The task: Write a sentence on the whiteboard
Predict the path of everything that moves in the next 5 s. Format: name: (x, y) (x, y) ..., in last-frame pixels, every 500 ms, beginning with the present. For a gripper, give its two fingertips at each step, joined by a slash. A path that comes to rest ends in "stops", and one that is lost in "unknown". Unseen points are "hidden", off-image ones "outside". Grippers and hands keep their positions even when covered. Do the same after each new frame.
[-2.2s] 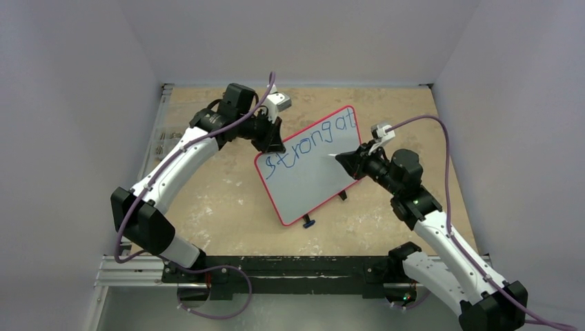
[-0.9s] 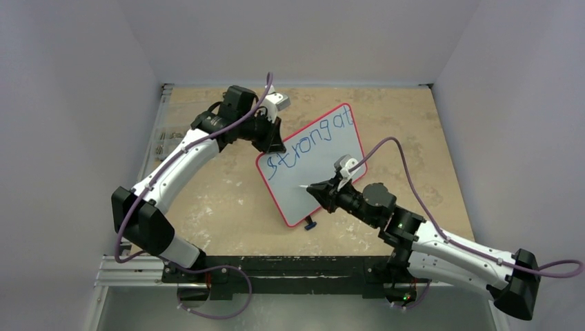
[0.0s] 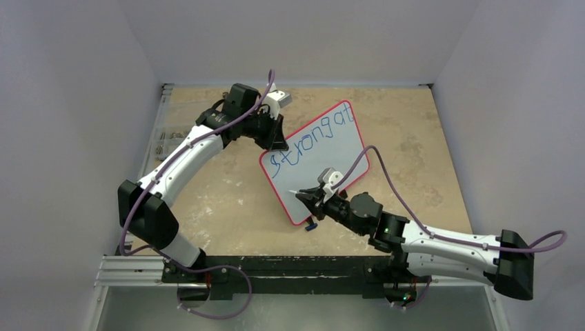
white marker pen: (301, 195) (296, 196) (291, 188) (290, 187) (293, 191) (298, 197) (293, 193) (294, 189) (301, 194) stops
robot's right gripper: (297, 194)/(298, 193) (291, 194)/(291, 194) (287, 185)/(288, 184) (285, 184)/(286, 183) (291, 192)/(292, 192) (293, 195)/(294, 195) (289, 189)/(289, 189) (290, 184)/(291, 184) (297, 188)/(298, 188) stops

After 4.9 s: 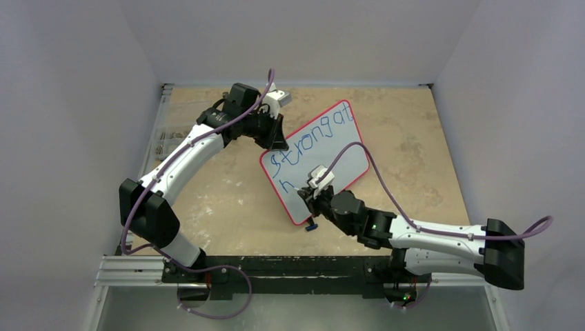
white marker pen: (303, 194) (300, 189) (304, 182) (302, 179) (299, 184) (301, 187) (306, 187) (313, 183) (319, 171) (318, 170) (315, 171)
robot's right gripper: (299, 191)/(300, 190) (296, 185)/(297, 184) (301, 176)/(302, 176) (297, 175)/(298, 174) (293, 179)/(294, 178) (296, 184)/(297, 183) (301, 184)/(302, 183) (308, 178)/(309, 178) (316, 163)/(317, 163) (313, 168)/(313, 167) (310, 168)/(310, 167)

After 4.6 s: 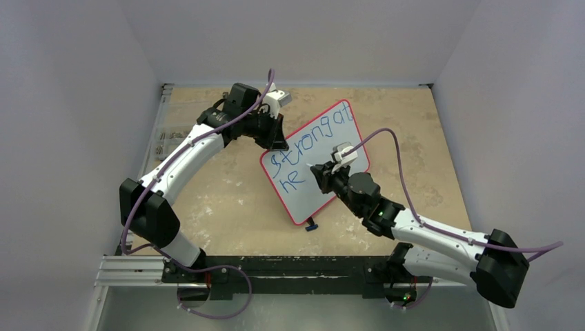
white marker pen: (317, 170) (314, 171) (310, 176) (314, 180) (317, 176) (315, 170) (319, 176) (323, 182) (327, 176) (326, 172) (326, 169)
robot's right gripper: (312, 167)/(313, 166) (308, 168)/(309, 168) (306, 173)/(306, 173) (311, 177)/(312, 177) (312, 170)/(313, 170) (310, 165)/(311, 165) (315, 174)/(316, 174) (320, 178)/(320, 178) (323, 171)/(324, 170) (322, 167)/(322, 167) (323, 165)/(323, 165)

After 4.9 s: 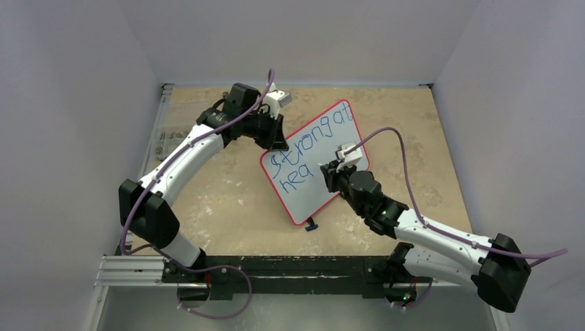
robot's right gripper: (323, 166)/(323, 165) (320, 165)/(321, 165) (317, 165)/(318, 165) (314, 161)/(314, 161) (315, 163)/(316, 163) (319, 170)/(319, 170) (315, 162)/(315, 161) (317, 155)/(318, 155) (322, 154)/(323, 154) (319, 159)/(319, 159) (324, 156)/(325, 155)

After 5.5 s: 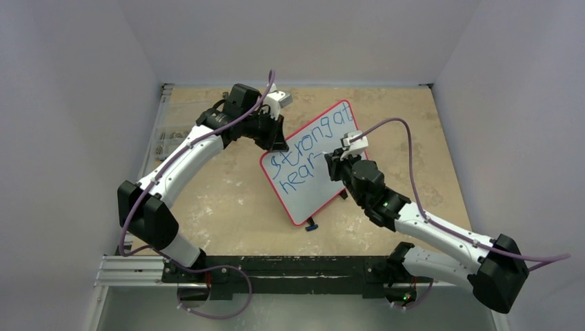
white marker pen: (331, 158) (325, 153) (324, 154) (327, 162) (330, 167) (333, 167) (334, 161) (328, 166) (313, 192) (314, 208) (312, 207)
robot's right gripper: (327, 154)/(328, 154) (321, 146)/(322, 146) (320, 148)/(320, 148) (323, 158)/(324, 158) (326, 163)/(326, 163) (330, 163)/(330, 163) (331, 156)/(332, 155) (327, 158)/(328, 158) (311, 186)/(311, 186) (310, 207)/(310, 206) (310, 201)/(311, 201)

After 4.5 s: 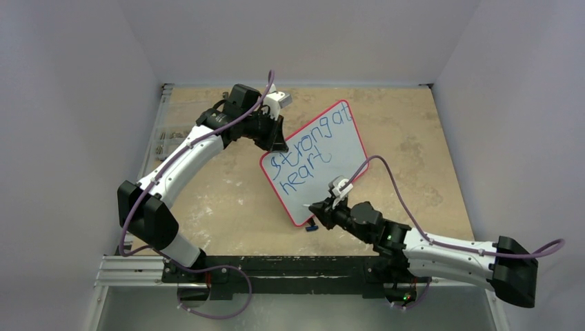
white marker pen: (314, 208) (312, 207) (311, 208) (311, 212) (312, 208) (311, 204) (313, 206) (318, 207) (318, 201) stops
robot's right gripper: (310, 207)/(311, 206) (310, 202)/(310, 201) (304, 205)/(305, 205) (306, 209)/(307, 209) (308, 205)/(309, 204) (307, 200)/(308, 200) (309, 202)/(310, 202) (314, 204)/(315, 203) (315, 194)/(316, 193) stops

